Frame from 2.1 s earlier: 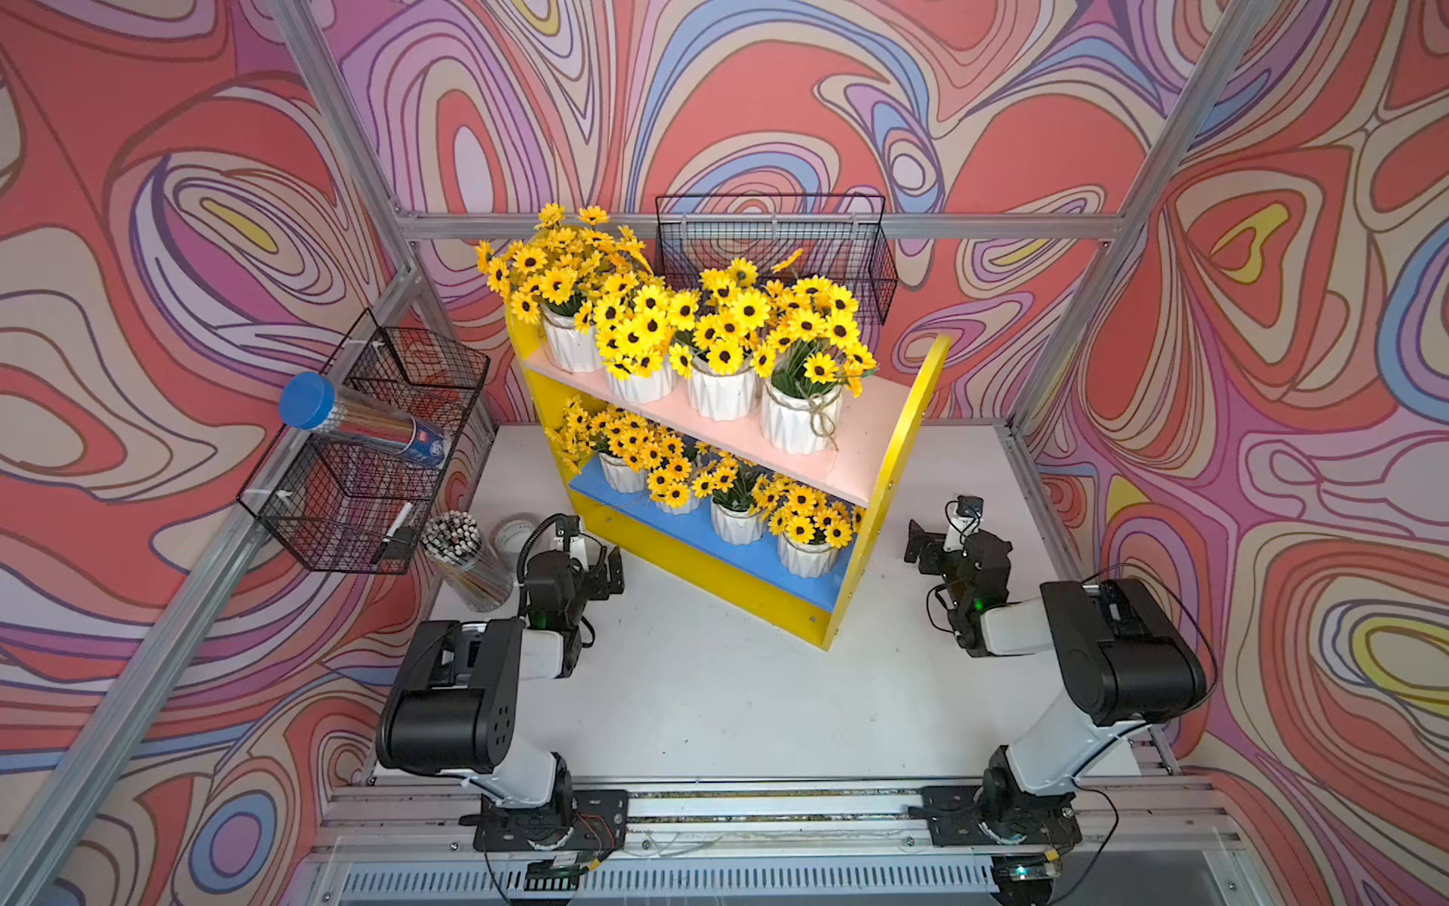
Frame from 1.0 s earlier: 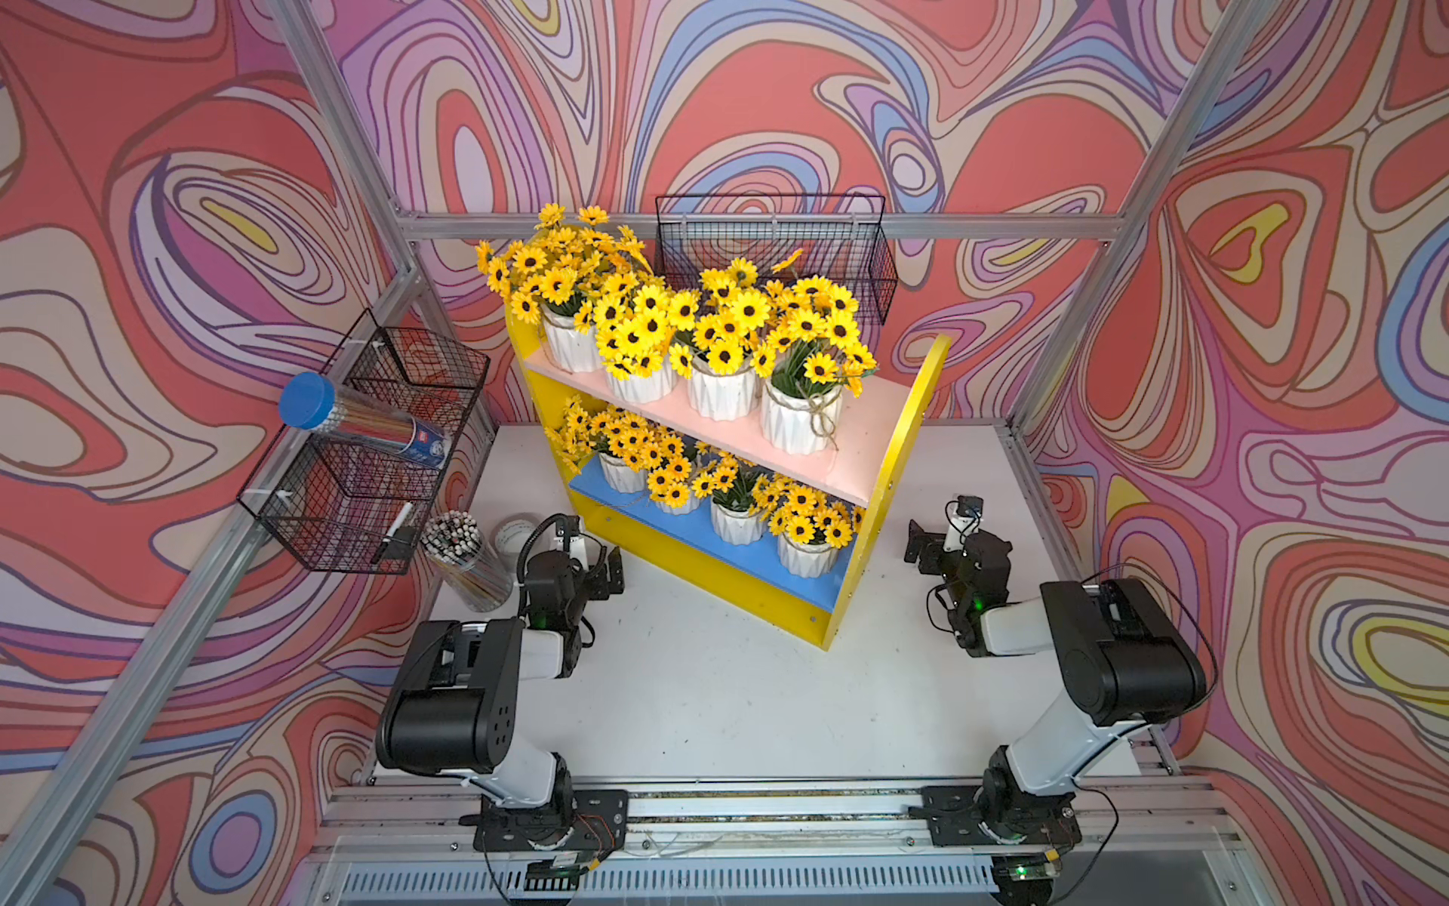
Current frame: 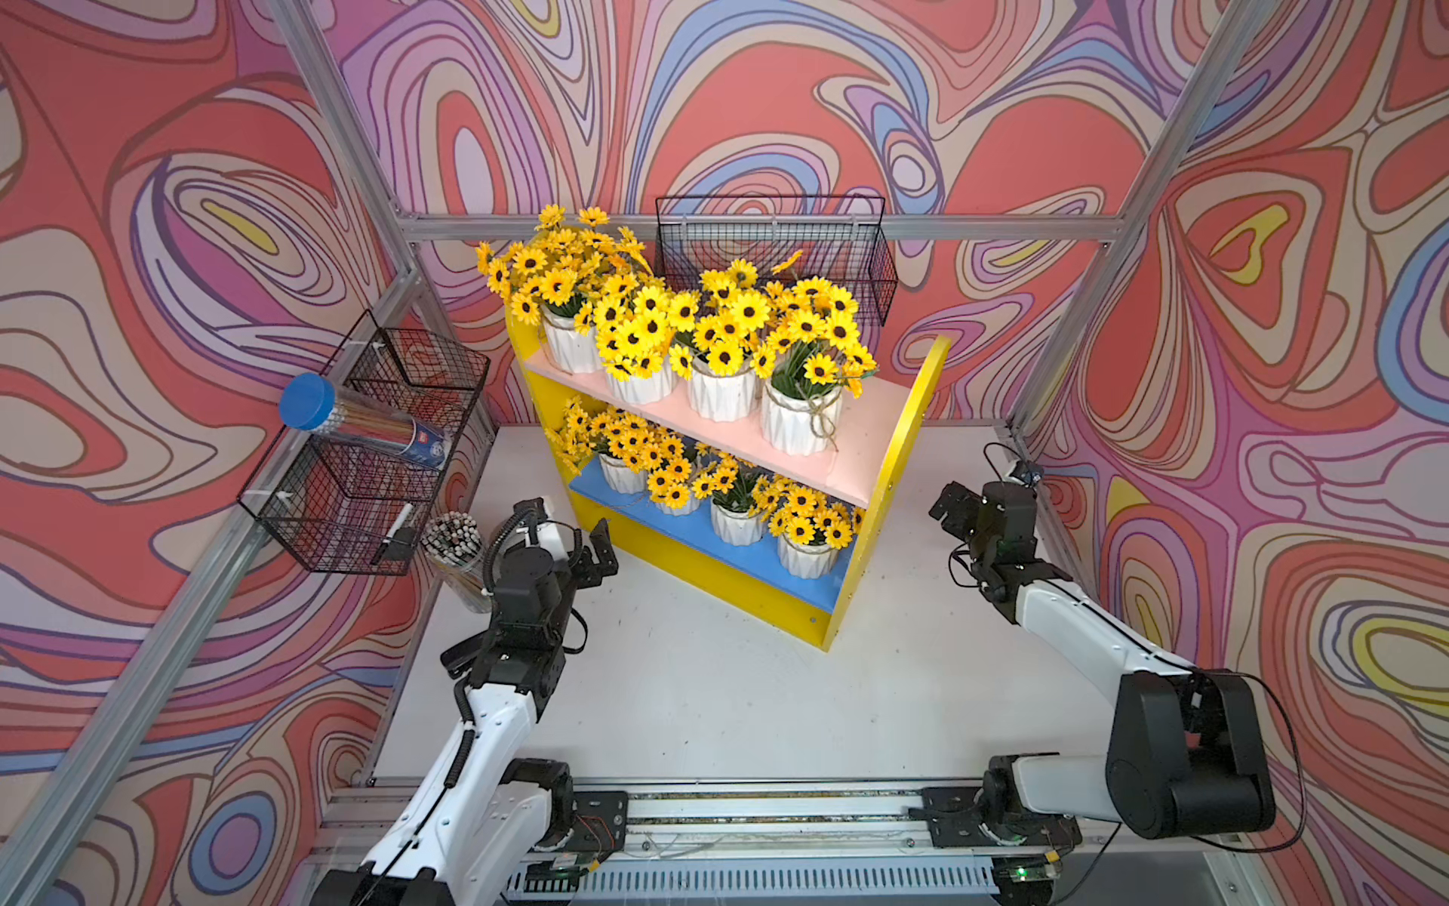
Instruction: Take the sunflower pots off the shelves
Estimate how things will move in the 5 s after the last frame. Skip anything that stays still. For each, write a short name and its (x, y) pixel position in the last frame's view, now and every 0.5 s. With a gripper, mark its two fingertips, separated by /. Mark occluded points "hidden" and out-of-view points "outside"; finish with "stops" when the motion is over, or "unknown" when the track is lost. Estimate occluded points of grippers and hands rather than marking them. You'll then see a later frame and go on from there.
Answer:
yellow shelf unit with pink and blue boards: (720, 467) (720, 467) (720, 467) (720, 467) (720, 467) (720, 464) (721, 456) (727, 441) (732, 423) stops
white sunflower pot with twine bow: (808, 369) (808, 369) (808, 369) (808, 369) (808, 369) (810, 366) (816, 355) (828, 335) (839, 313) (841, 303) (840, 301)
white ribbed sunflower pot: (724, 342) (724, 342) (724, 342) (724, 342) (724, 342) (725, 340) (730, 335) (741, 323) (754, 310) stops
robot's left gripper: (543, 530)/(605, 521) (560, 554)/(604, 529) (591, 564)/(632, 541) (607, 567)/(646, 547) (610, 567)/(647, 547) (609, 565)/(646, 547) (610, 567)/(647, 547) (608, 561)/(646, 542) (608, 564)/(647, 545) (608, 559)/(648, 539) (598, 558)/(643, 539)
robot's right gripper: (946, 486)/(995, 513) (929, 511)/(971, 537) (905, 537)/(947, 552) (888, 559)/(925, 556) (846, 600)/(881, 587) (828, 575)/(868, 572) (832, 554)/(877, 551) (850, 526)/(894, 527) (868, 487)/(910, 493) (869, 468)/(910, 475) (871, 469)/(913, 476)

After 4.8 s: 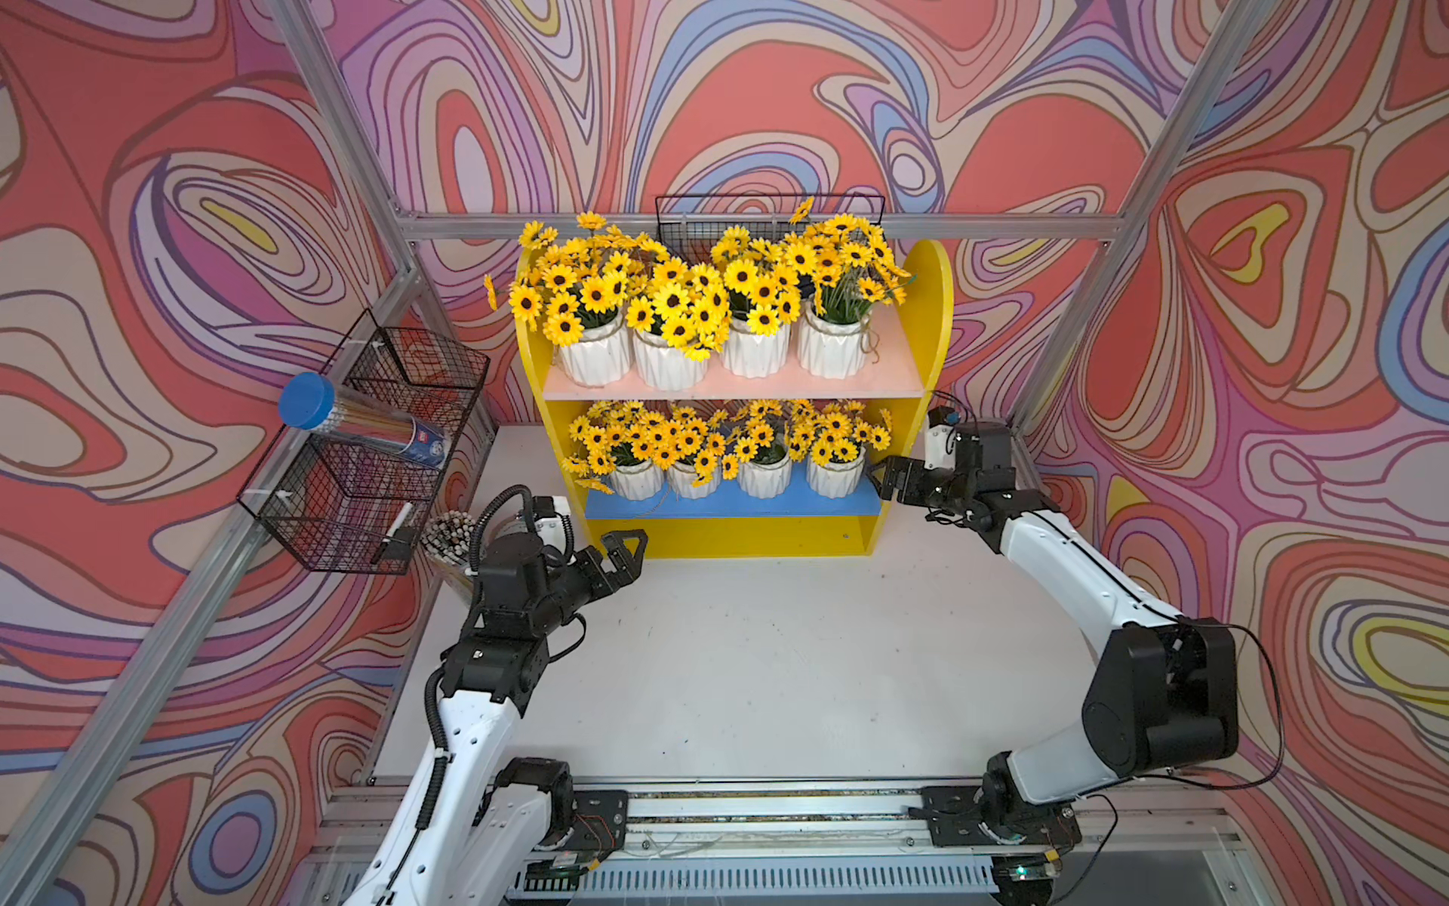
robot's left gripper: (601, 554)/(645, 535) (593, 562)/(641, 545) (580, 562)/(632, 547) (622, 584)/(671, 586) (609, 541)/(668, 551) stops
robot's right gripper: (869, 470)/(910, 476) (885, 471)/(930, 481) (852, 531)/(894, 532) (817, 556)/(860, 544) (809, 446)/(874, 428) (809, 363)/(880, 349) (809, 328)/(876, 316) (801, 324)/(866, 312) stops

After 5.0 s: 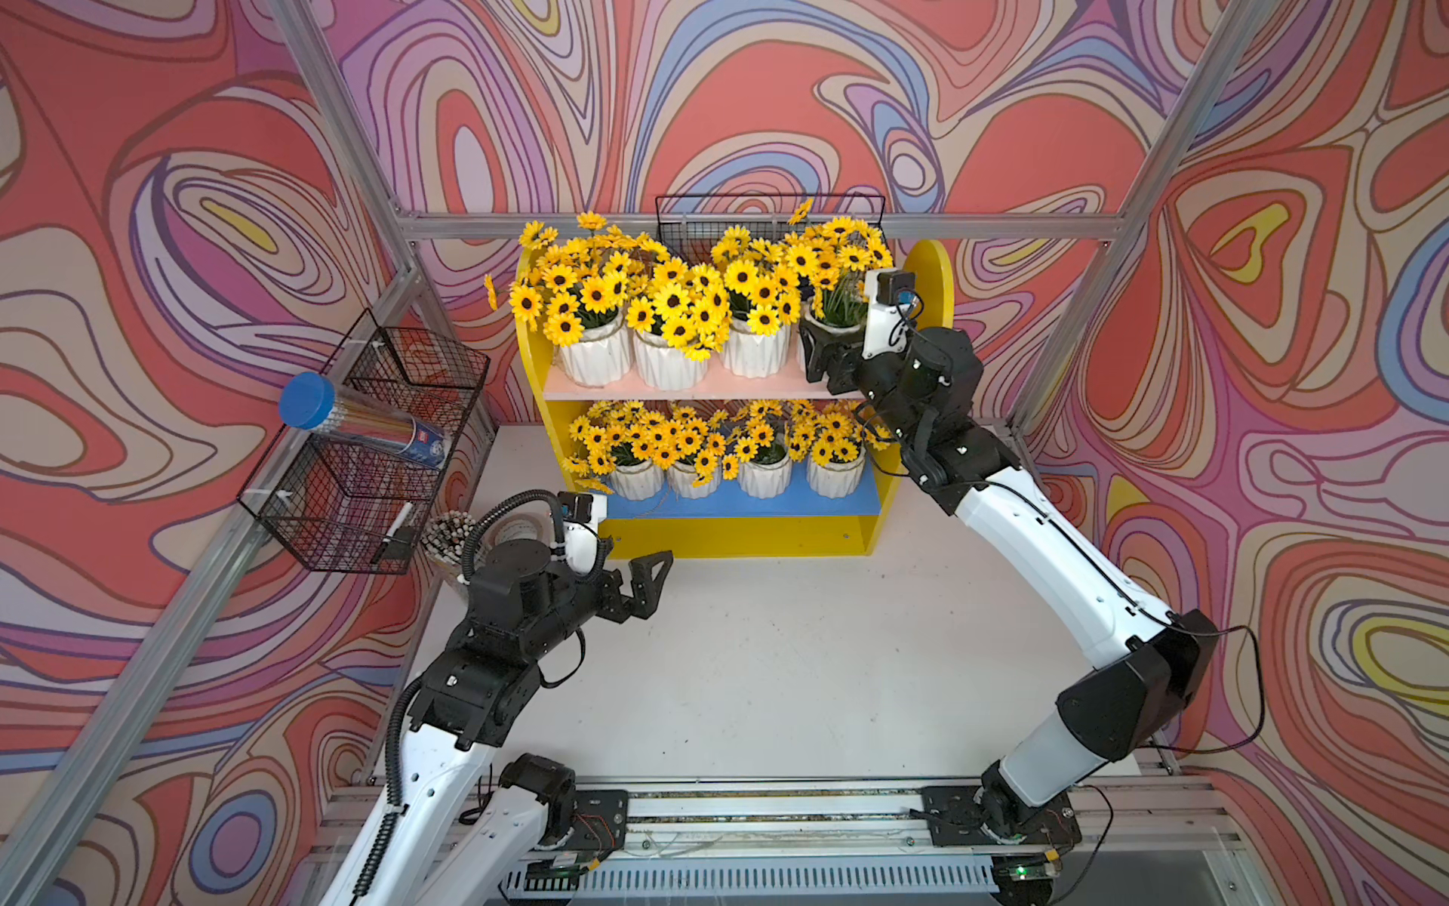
white sunflower pot with twine bow: (840, 301) (854, 308) (867, 310) (880, 310) (865, 357) (815, 427) (746, 503) (681, 558) (657, 583) (633, 590) (619, 582)
robot's left gripper: (614, 542)/(671, 556) (614, 542)/(672, 555) (615, 543)/(672, 556) (617, 543)/(673, 555) (610, 543)/(669, 552) (594, 551)/(655, 555) (572, 566)/(637, 562) (547, 576)/(614, 566) (525, 583)/(595, 569) stops
robot's right gripper: (804, 323)/(864, 312) (817, 330)/(877, 318) (832, 332)/(896, 321) (840, 332)/(905, 320) (828, 379)/(888, 359) (807, 450)/(862, 419) (717, 548)/(758, 507) (671, 596)/(705, 559) (644, 618)/(676, 580) (617, 623)/(648, 583) (604, 614)/(635, 575)

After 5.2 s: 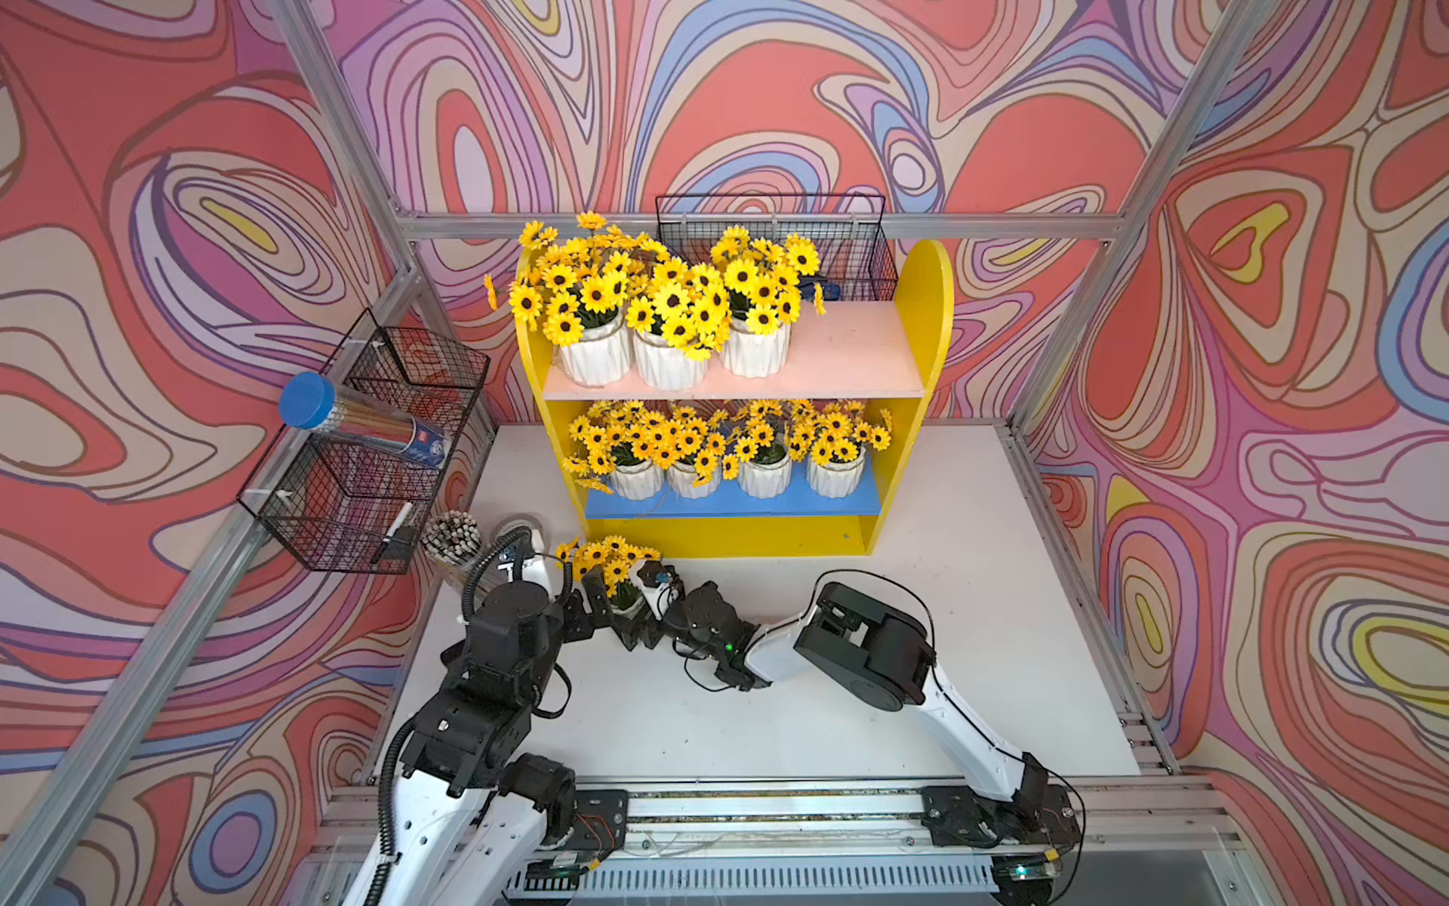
robot's left gripper: (531, 581)/(600, 568) (536, 581)/(604, 569) (570, 575)/(633, 571) (641, 528)/(697, 553) (613, 489)/(679, 533) (578, 493)/(652, 528) stops
robot's right gripper: (601, 612)/(634, 573) (626, 631)/(660, 590) (657, 666)/(692, 623) (686, 568)/(739, 523) (744, 433)/(813, 396) (731, 363)/(796, 330) (743, 335)/(805, 307) (722, 322)/(781, 295) stops

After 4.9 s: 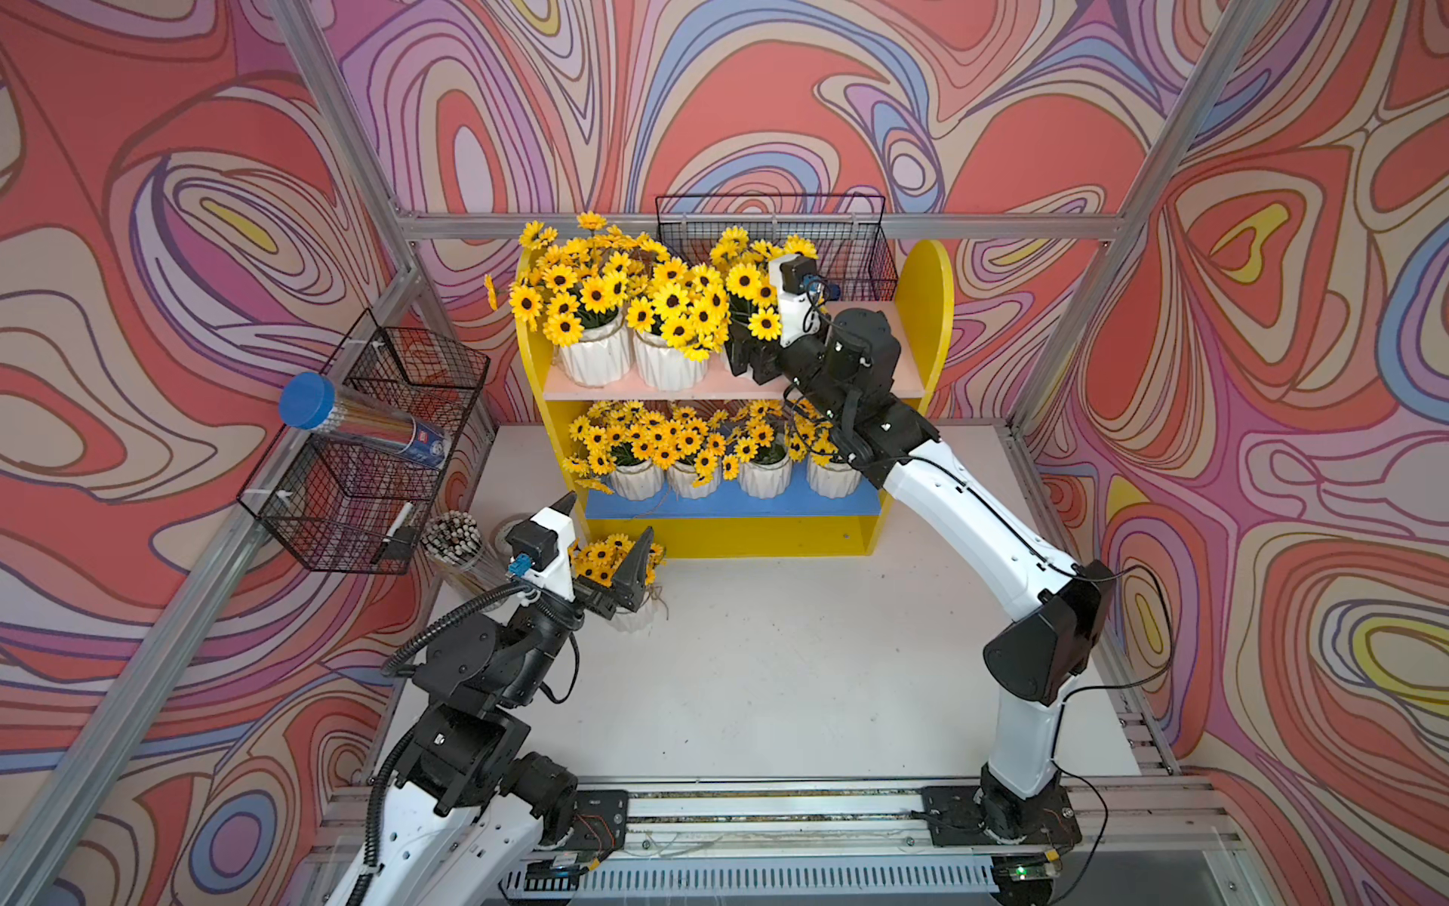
white ribbed sunflower pot: (763, 304) (776, 308) (797, 312) (824, 317) (853, 339) (774, 456) (740, 531) (725, 567) (702, 596) stops
robot's left gripper: (577, 494)/(652, 528) (577, 494)/(652, 527) (581, 493)/(655, 526) (584, 492)/(657, 526) (588, 492)/(660, 526) (591, 492)/(663, 525) (575, 511)/(648, 543) (564, 530)/(637, 558) stops
robot's right gripper: (719, 316)/(774, 291) (733, 323)/(789, 296) (745, 324)/(803, 296) (777, 331)/(839, 303) (801, 348)/(865, 320) (721, 471)/(773, 421) (703, 568)/(746, 520) (694, 603)/(733, 560) (684, 617)/(722, 581) (682, 607)/(719, 577) (669, 608)/(711, 573)

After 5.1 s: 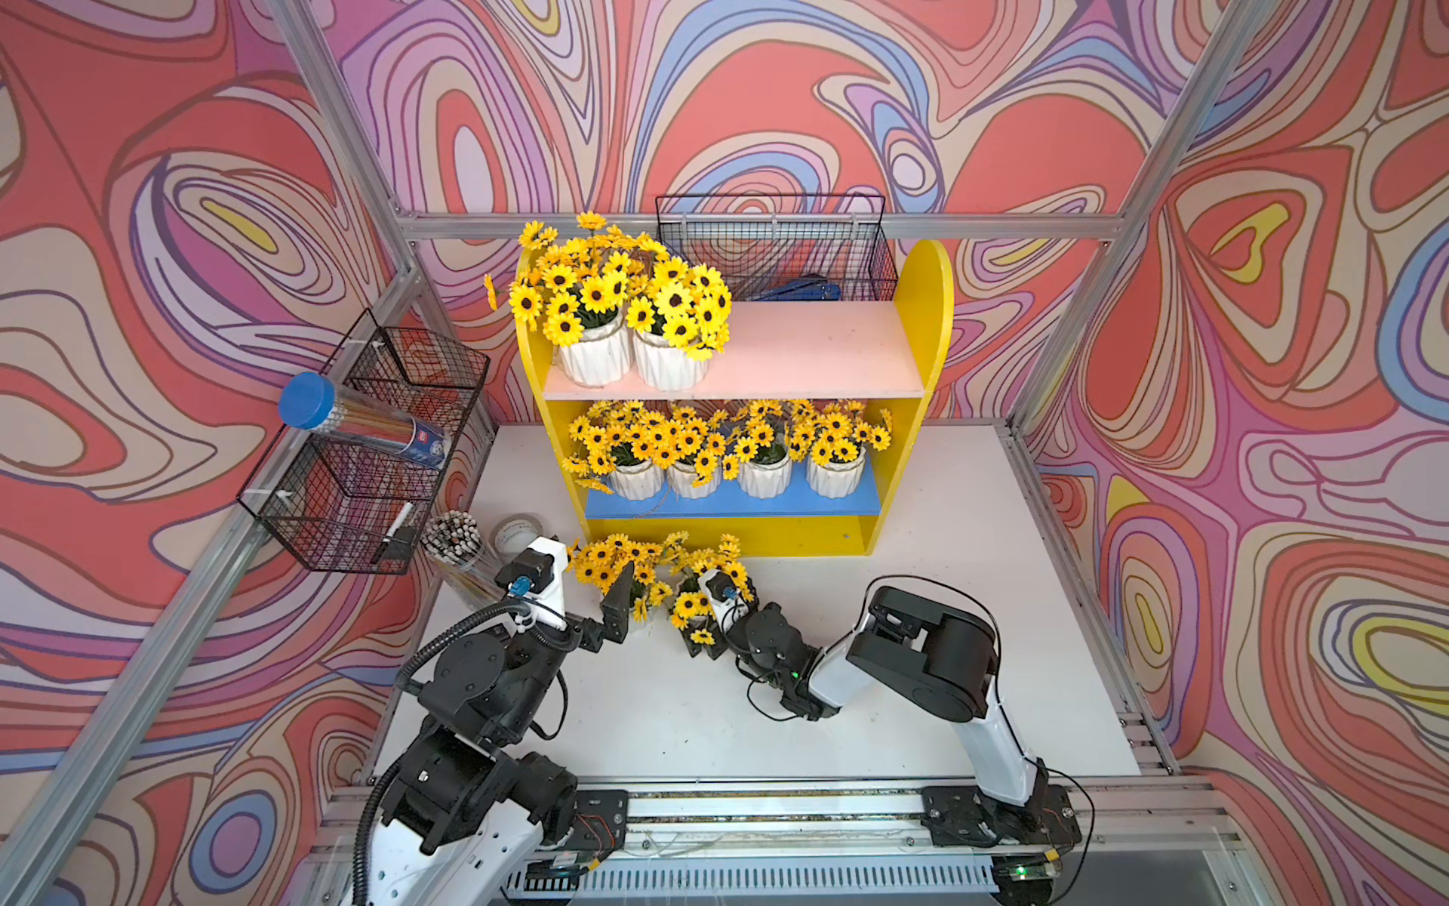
robot's left gripper: (559, 539)/(632, 562) (562, 542)/(634, 566) (564, 543)/(636, 567) (564, 543)/(636, 568) (566, 538)/(638, 562) (556, 531)/(630, 553) (546, 538)/(622, 557) (549, 534)/(624, 552) (610, 396)/(684, 420) (639, 346)/(710, 370) (643, 347)/(713, 367)
robot's right gripper: (671, 611)/(713, 576) (679, 638)/(720, 600) (690, 626)/(728, 596) (686, 641)/(725, 606) (719, 645)/(763, 610) (728, 579)/(781, 538) (685, 421)/(749, 385) (665, 382)/(725, 343) (742, 441)/(803, 402) (792, 465)/(856, 432) (796, 469)/(860, 436)

